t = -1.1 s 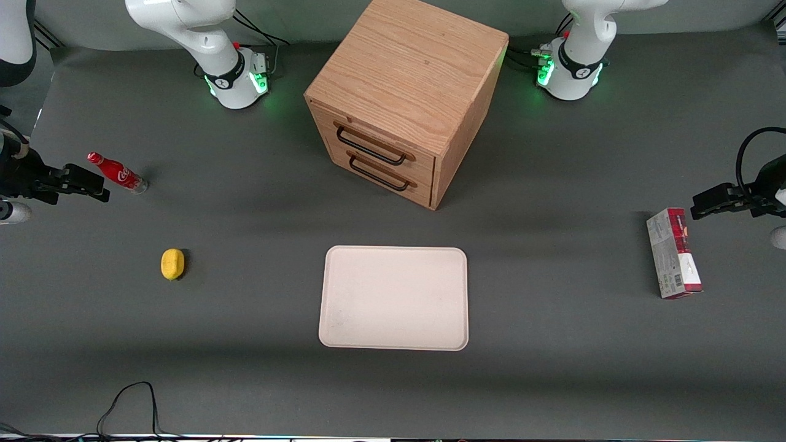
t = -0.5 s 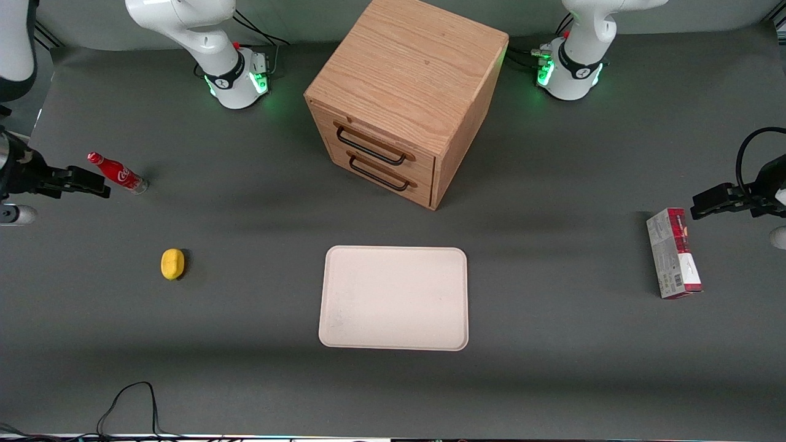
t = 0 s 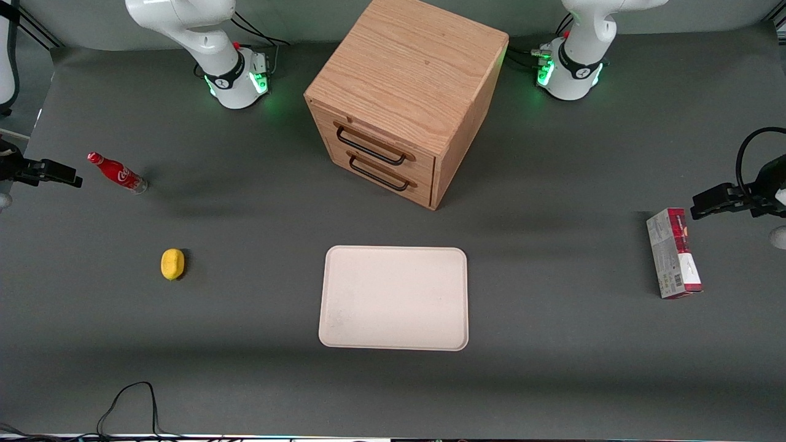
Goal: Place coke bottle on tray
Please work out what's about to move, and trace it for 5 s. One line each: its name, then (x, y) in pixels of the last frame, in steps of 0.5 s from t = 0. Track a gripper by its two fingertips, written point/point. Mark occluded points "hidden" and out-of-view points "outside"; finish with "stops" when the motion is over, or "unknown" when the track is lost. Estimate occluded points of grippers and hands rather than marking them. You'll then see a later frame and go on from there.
red coke bottle: (120, 174) (120, 174) (120, 174) (120, 174) (118, 176) (110, 183) (102, 189) (95, 201) (100, 215) (143, 229) (216, 249)
gripper: (41, 182)/(80, 183) (62, 174)/(95, 173) (77, 165)/(107, 163) (85, 162)/(114, 161) (94, 164)/(112, 163) (98, 164)/(108, 164) (89, 175)/(100, 174) (62, 191)/(75, 190) (69, 203)/(85, 203) (105, 217)/(121, 218) (187, 236)/(203, 237)

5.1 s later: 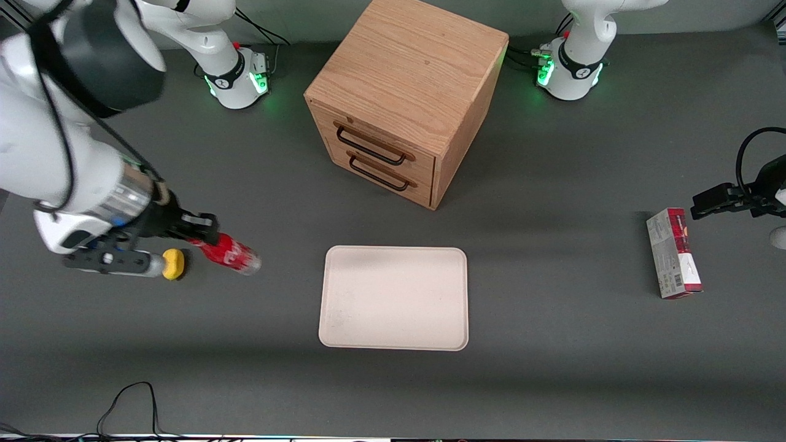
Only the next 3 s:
red coke bottle: (226, 252) (272, 279) (318, 306) (331, 314) stops
gripper: (200, 240)/(216, 241) (266, 276)/(282, 278) (303, 300)/(317, 301) (313, 304)/(326, 305) (318, 308)/(330, 309) (304, 312)/(339, 314) (290, 294)/(330, 295)

